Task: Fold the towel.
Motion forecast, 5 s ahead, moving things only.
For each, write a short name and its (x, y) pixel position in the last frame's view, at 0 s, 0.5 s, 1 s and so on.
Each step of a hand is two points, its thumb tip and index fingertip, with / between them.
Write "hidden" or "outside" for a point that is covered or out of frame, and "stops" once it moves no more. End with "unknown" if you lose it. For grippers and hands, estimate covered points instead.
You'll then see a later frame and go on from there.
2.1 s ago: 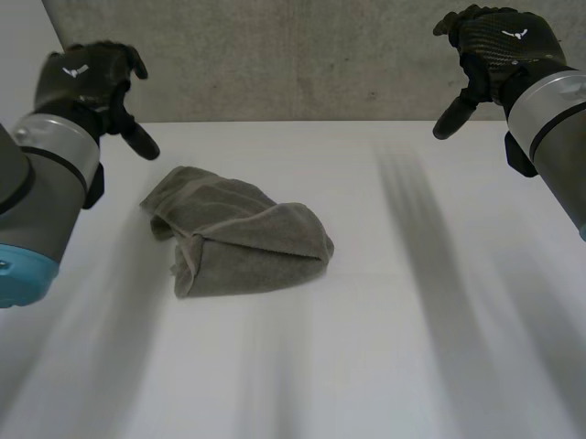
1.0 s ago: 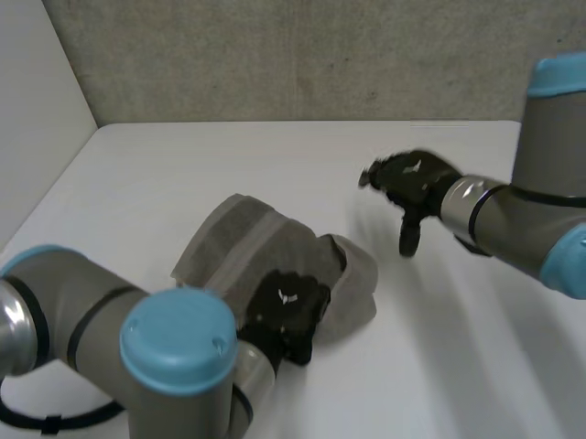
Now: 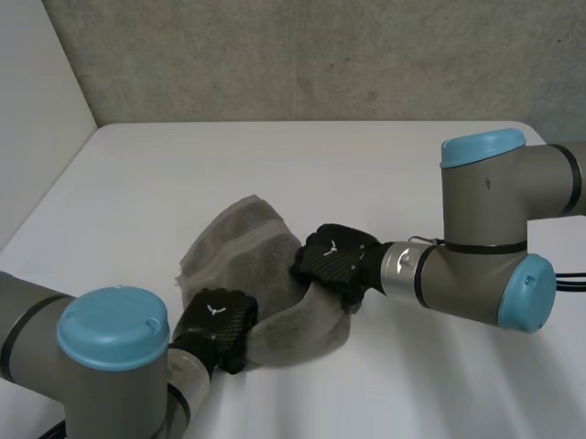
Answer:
gray towel: (264, 284) (272, 266) (281, 249) (286, 243) (289, 245) (289, 247) (288, 255) (285, 241) (280, 158) (278, 136) (276, 129)
left hand: (236, 368)/(254, 312) (208, 319)/(222, 266) (181, 271)/(191, 220) (202, 266)/(209, 207) (256, 291)/(260, 214) (220, 285)/(218, 239) (190, 303)/(186, 256) (158, 274)/(155, 230) (94, 132)/(102, 88) (98, 105)/(106, 68) (120, 107)/(123, 80)
right hand: (348, 305)/(296, 274) (360, 290)/(316, 259) (372, 275)/(337, 243) (382, 283)/(350, 248) (392, 306)/(357, 267) (394, 298)/(355, 258) (392, 301)/(331, 256) (406, 245)/(361, 222) (495, 77)/(473, 55) (482, 71)/(462, 45) (443, 106)/(420, 73)

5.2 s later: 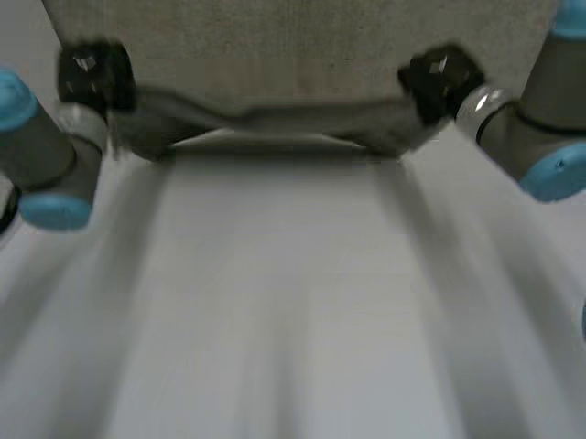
gray towel: (275, 126) (281, 186) (290, 192) (288, 214) (288, 226) (285, 225) (280, 231) (279, 232) (280, 233) (309, 239) (355, 249)
left hand: (128, 108)/(130, 84) (158, 217)/(159, 178) (138, 221)/(141, 178) (90, 201)/(96, 161) (99, 204)/(107, 171) (132, 204)/(137, 172) (120, 191)/(117, 141) (124, 221)/(121, 169) (131, 252)/(131, 203) (124, 245)/(122, 192) (118, 243)/(115, 181)
right hand: (428, 120)/(404, 84) (427, 220)/(401, 190) (454, 233)/(428, 201) (488, 223)/(460, 186) (473, 203)/(446, 167) (441, 187)/(420, 159) (436, 210)/(410, 151) (442, 245)/(419, 192) (451, 271)/(432, 232) (496, 248)/(475, 216) (452, 223)/(426, 188)

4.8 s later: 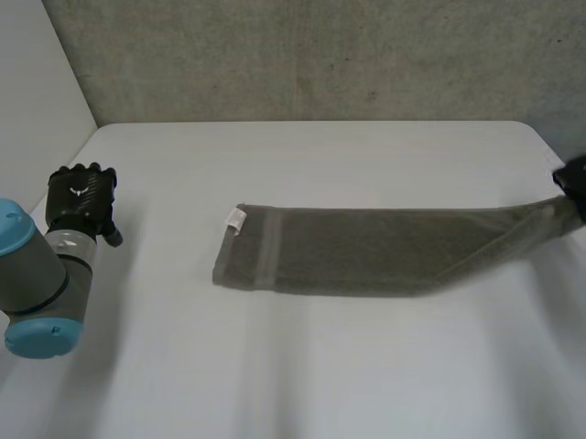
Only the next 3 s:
gray towel: (385, 249) (311, 249) (313, 252) (298, 252) (285, 251) (282, 250) (279, 249)
left hand: (117, 242)/(114, 180) (119, 245)/(116, 183) (127, 251)/(126, 187) (154, 229)/(155, 156) (183, 217)/(185, 136) (216, 239)/(220, 164) (250, 261)/(255, 192)
right hand: (584, 218)/(559, 183) (255, 230)/(228, 197) (385, 260)/(353, 202) (341, 246)/(311, 198) (310, 236)/(282, 195) (325, 247)/(299, 195) (341, 257)/(316, 195)

